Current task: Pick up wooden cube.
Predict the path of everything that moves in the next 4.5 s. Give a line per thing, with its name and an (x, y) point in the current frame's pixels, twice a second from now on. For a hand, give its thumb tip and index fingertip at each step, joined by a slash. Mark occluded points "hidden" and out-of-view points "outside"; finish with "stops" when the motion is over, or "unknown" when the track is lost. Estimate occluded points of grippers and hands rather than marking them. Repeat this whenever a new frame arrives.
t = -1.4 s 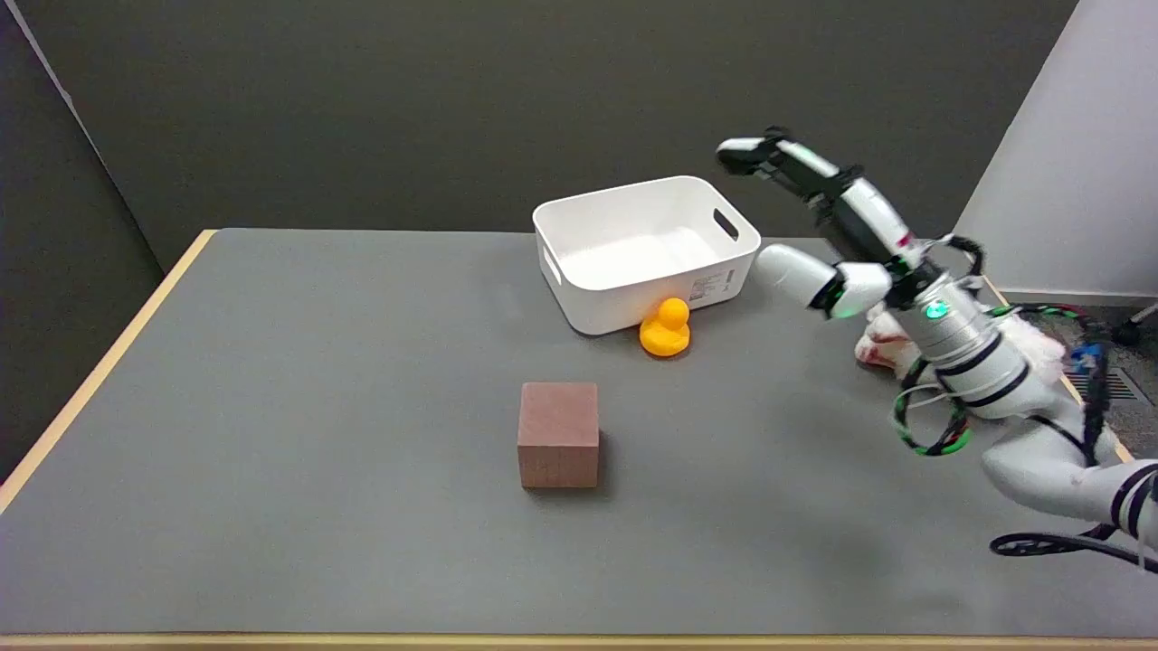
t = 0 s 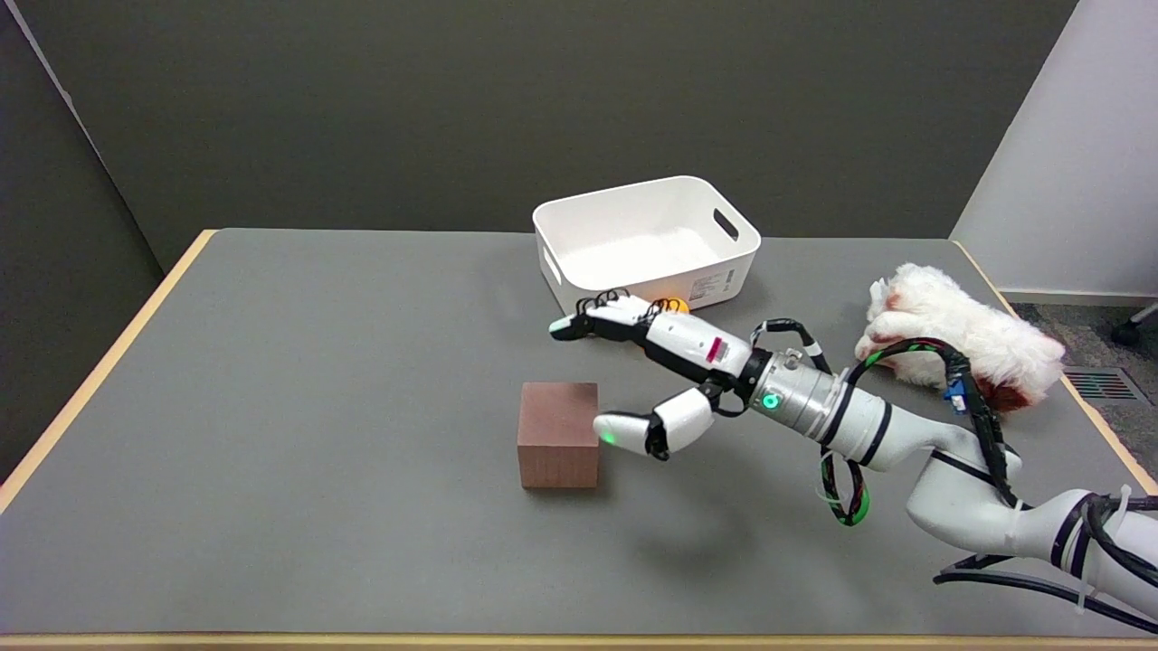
brown wooden cube: (559, 436) (559, 436) (559, 436) (559, 436) (559, 436) (562, 431) (566, 425) (572, 389) (577, 354) (581, 325)
white robot hand: (597, 425)/(552, 329) (572, 445)/(528, 345) (555, 458)/(514, 355) (548, 458)/(515, 357) (541, 458)/(516, 359) (547, 467)/(530, 361) (557, 479)/(548, 363) (559, 440)/(556, 327) (561, 400)/(564, 291) (563, 369)/(570, 262)

